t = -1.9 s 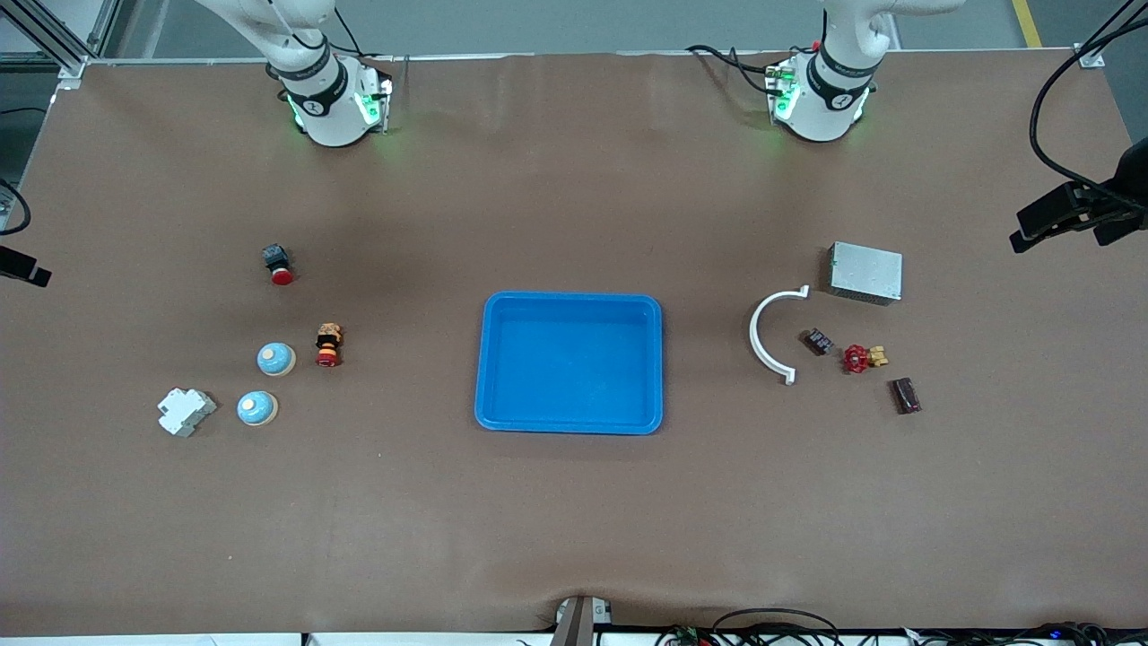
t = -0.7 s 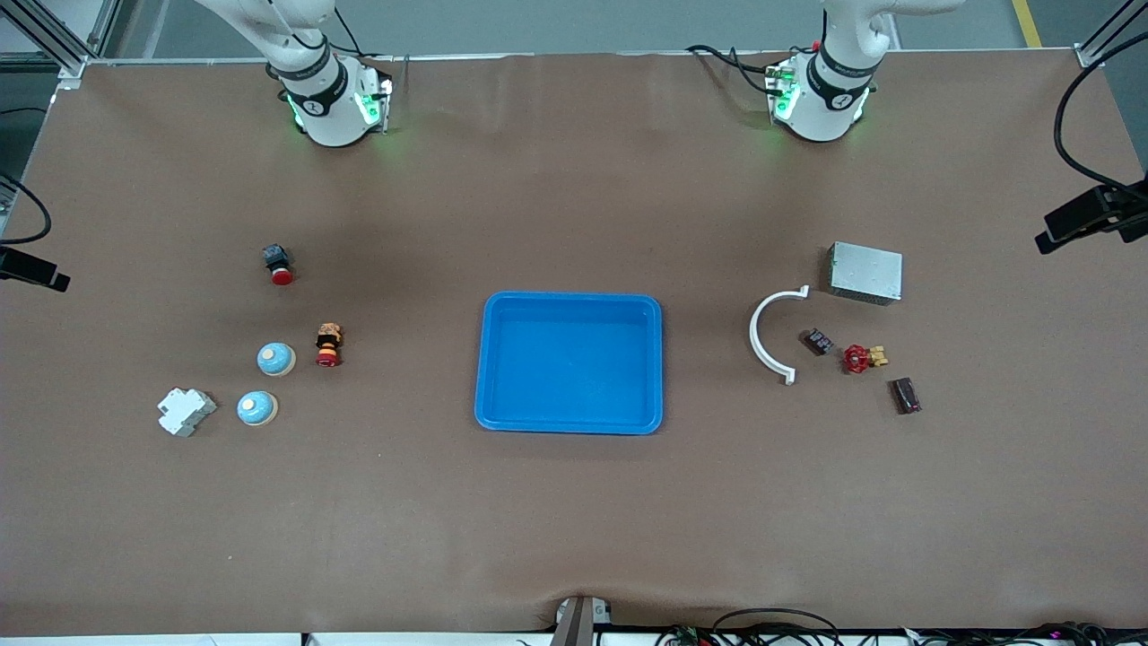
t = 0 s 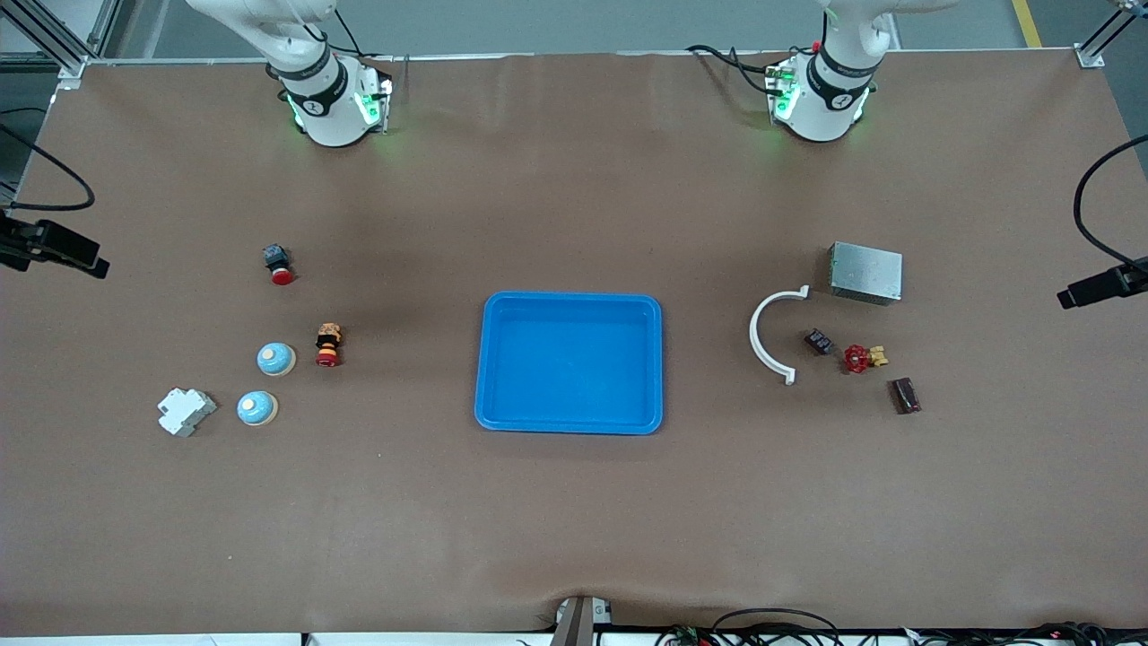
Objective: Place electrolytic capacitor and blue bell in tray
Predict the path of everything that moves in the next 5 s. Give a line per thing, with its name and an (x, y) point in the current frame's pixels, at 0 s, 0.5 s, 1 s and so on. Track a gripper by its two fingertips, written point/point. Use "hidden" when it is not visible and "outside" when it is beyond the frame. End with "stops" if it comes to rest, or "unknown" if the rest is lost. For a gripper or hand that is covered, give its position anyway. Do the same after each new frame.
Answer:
robot's left gripper: (1065, 303)/(1130, 283) (1045, 349)/(1106, 329) (1013, 388)/(1069, 369) (990, 416)/(1040, 392) (963, 417)/(1009, 394) (934, 416)/(976, 388) (906, 407)/(946, 379) (905, 397)/(944, 370) (897, 395)/(939, 373) (903, 401)/(945, 382) (895, 406)/(937, 387)
robot's right gripper: (33, 265)/(106, 272) (86, 285)/(153, 292) (130, 307)/(187, 316) (176, 317)/(226, 326) (203, 338)/(248, 348) (239, 357)/(279, 369) (252, 360)/(291, 373) (258, 357)/(297, 369) (260, 355)/(297, 366) (257, 351)/(285, 360) (232, 339)/(261, 351)

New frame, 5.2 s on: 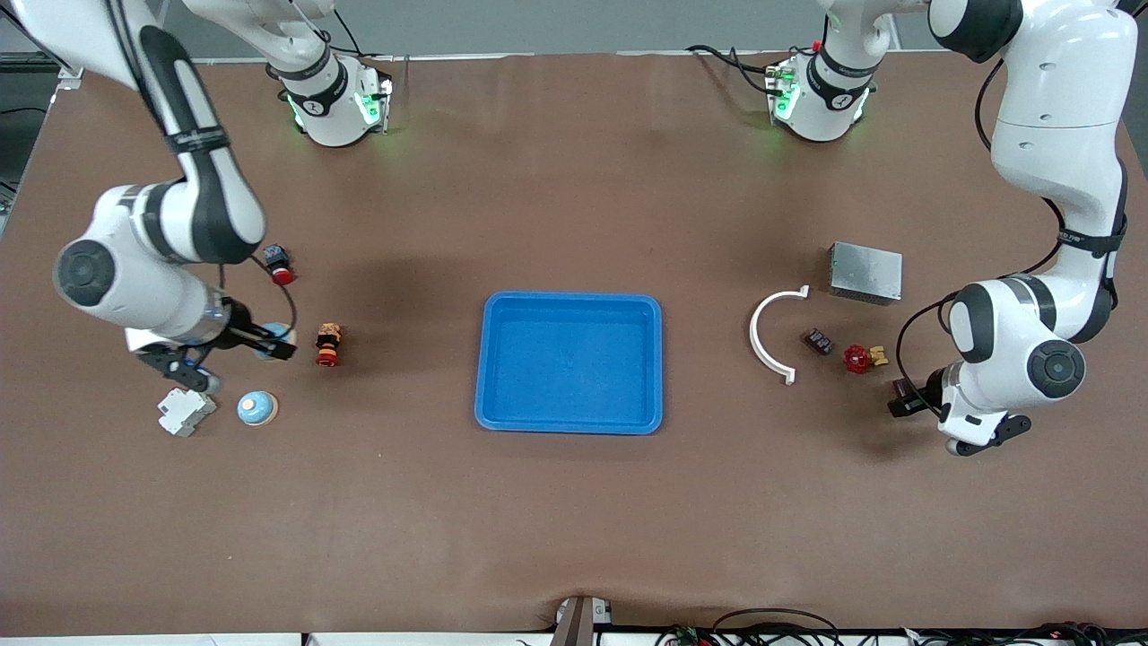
light blue bell: (273, 341) (373, 331) (436, 324) (484, 322) (510, 333) (520, 343) (521, 345) (528, 344) (538, 337) stops
dark brown cylindrical capacitor: (906, 393) (906, 393) (906, 391) (857, 386) (752, 374) (665, 357) (613, 343) (613, 341) hidden hidden (626, 334)
robot's left gripper: (895, 407)/(931, 391) (903, 404)/(918, 398) (908, 404)/(922, 398) (866, 397)/(879, 386) (748, 377)/(759, 364) (660, 368)/(669, 353) (612, 347)/(620, 334) (621, 336)/(629, 323) (625, 341)/(633, 329) (621, 349)/(638, 325) (653, 348)/(688, 311)
robot's right gripper: (260, 335)/(288, 350) (366, 322)/(392, 343) (431, 312)/(454, 335) (475, 300)/(495, 325) (509, 321)/(526, 347) (514, 328)/(529, 354) (515, 331)/(529, 357) (519, 332)/(533, 357) (534, 321)/(548, 346) (535, 320)/(549, 345) (532, 320)/(553, 356)

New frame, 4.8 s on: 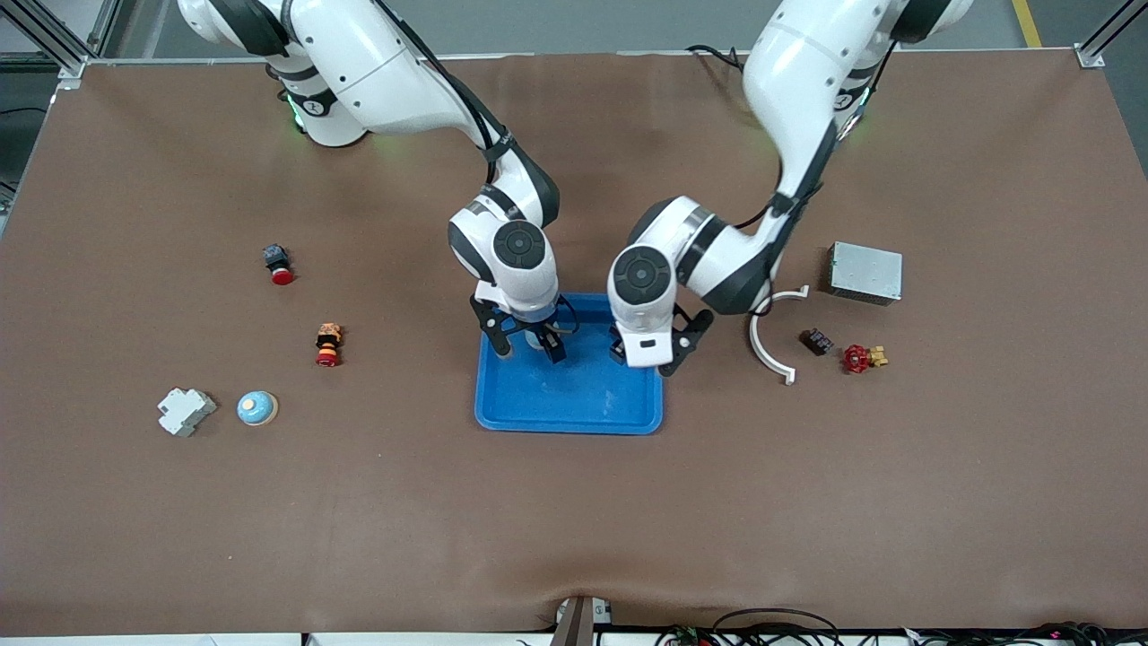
robot's left gripper: (628, 350)/(657, 313) (766, 368)/(809, 332) (873, 377)/(923, 351) (882, 373)/(926, 350) (870, 368)/(905, 337) (831, 371)/(862, 338) (813, 366)/(844, 333) (801, 362)/(831, 329) (800, 359)/(830, 326) (798, 356)/(828, 324) (807, 351)/(818, 339)
robot's right gripper: (531, 317)/(552, 353) (526, 319)/(549, 356) (496, 333)/(531, 365) (427, 368)/(470, 392) (341, 373)/(391, 391) (280, 360)/(330, 373) (240, 364)/(288, 374) (219, 365)/(266, 374) (209, 370)/(256, 377) (212, 386)/(257, 392) (218, 397)/(263, 404)

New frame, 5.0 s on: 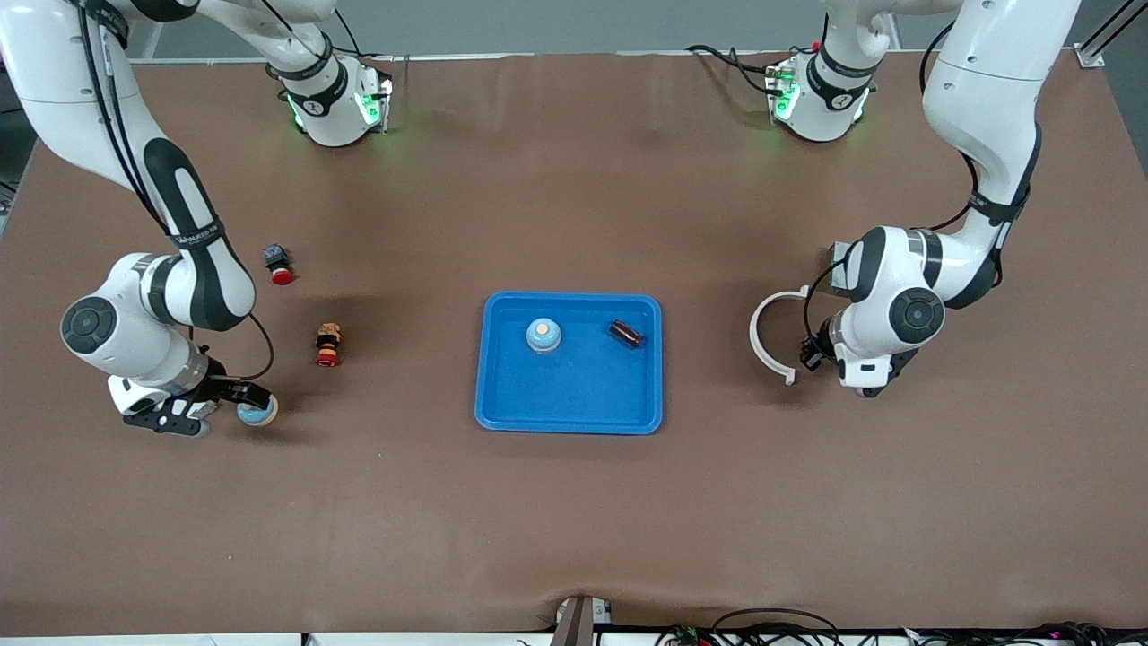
light blue bell: (256, 407) (256, 407) (256, 409) (260, 409) (261, 395) (340, 385) (419, 376) (488, 369) (502, 375) (516, 381) (527, 387)
small black capacitor: (814, 348) (818, 354) (823, 368) (730, 379) (660, 404) (647, 402) (634, 401) (623, 400) stops
robot's left gripper: (807, 351)/(818, 339) (813, 356)/(824, 343) (815, 373)/(826, 357) (724, 383)/(732, 365) (655, 409)/(663, 392) (628, 412)/(634, 396) (619, 407)/(626, 392) (618, 408)/(626, 391) (625, 424)/(647, 383) (762, 436)/(786, 385) (885, 408)/(921, 361)
robot's right gripper: (218, 397)/(263, 404) (227, 399)/(271, 407) (237, 403)/(279, 411) (243, 406)/(272, 412) (244, 390)/(273, 398) (331, 371)/(358, 386) (428, 351)/(453, 371) (480, 353)/(502, 375) (506, 356)/(526, 379) (511, 362)/(530, 387) (520, 372)/(536, 397)

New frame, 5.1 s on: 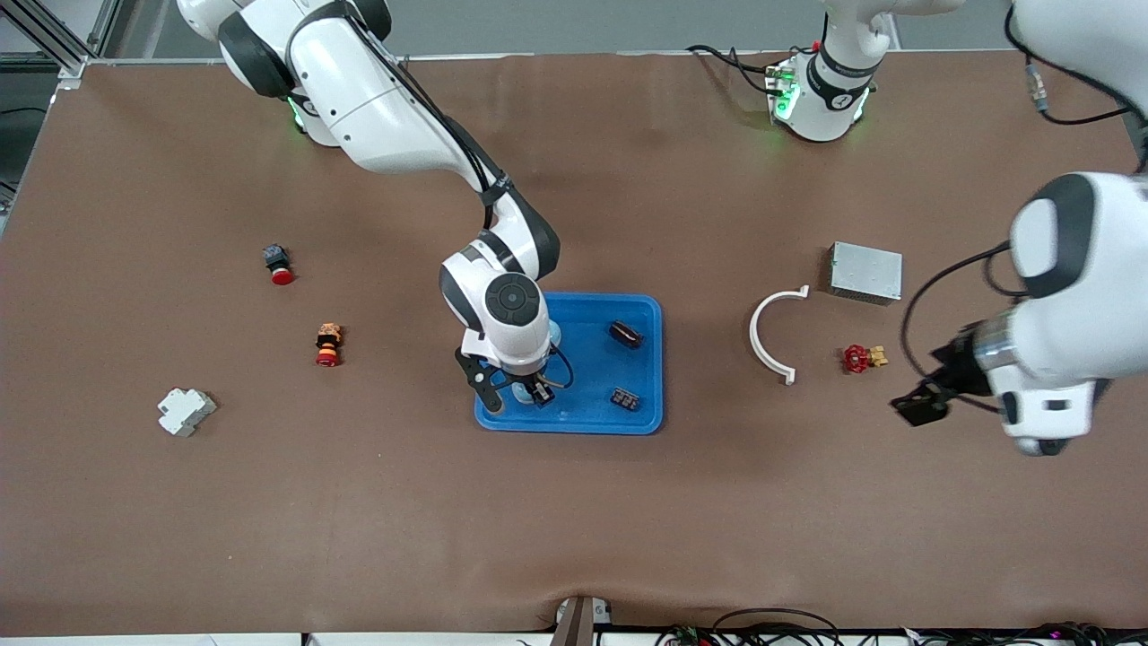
robot's left gripper: (904, 405)/(941, 359) (1022, 356)/(1077, 332) (1082, 312)/outside (1093, 255)/outside (1067, 219)/(1146, 210) (1034, 220)/(1114, 215) (1019, 228)/(1094, 227) (978, 259)/(1053, 259) (988, 261)/(1065, 259) (983, 267)/(1059, 266) (979, 273)/(1053, 271)
robot's right gripper: (520, 372)/(537, 397) (524, 375)/(540, 400) (526, 366)/(549, 401) (519, 367)/(546, 404) (456, 377)/(498, 408) (344, 409)/(400, 424) (229, 429)/(290, 440) (127, 414)/(194, 423) (48, 369)/(123, 374) (30, 305)/(102, 310) (19, 263)/(93, 268)

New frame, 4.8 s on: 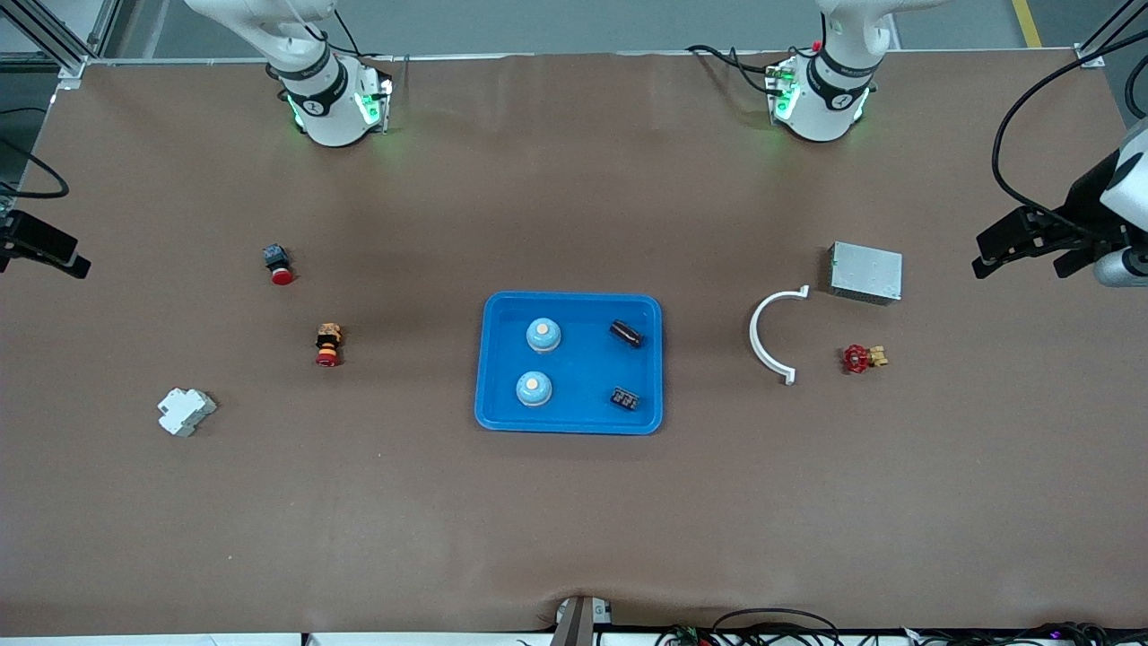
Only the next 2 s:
robot's left gripper: (979, 272)/(1054, 271) (977, 273)/(1051, 272) (973, 275)/(1047, 274) (955, 278)/(1028, 279) (963, 280)/(1037, 279)
robot's right gripper: (12, 267)/(87, 272) (19, 259)/(93, 265) (16, 233)/(91, 238) (23, 235)/(99, 237) (30, 240)/(104, 242)

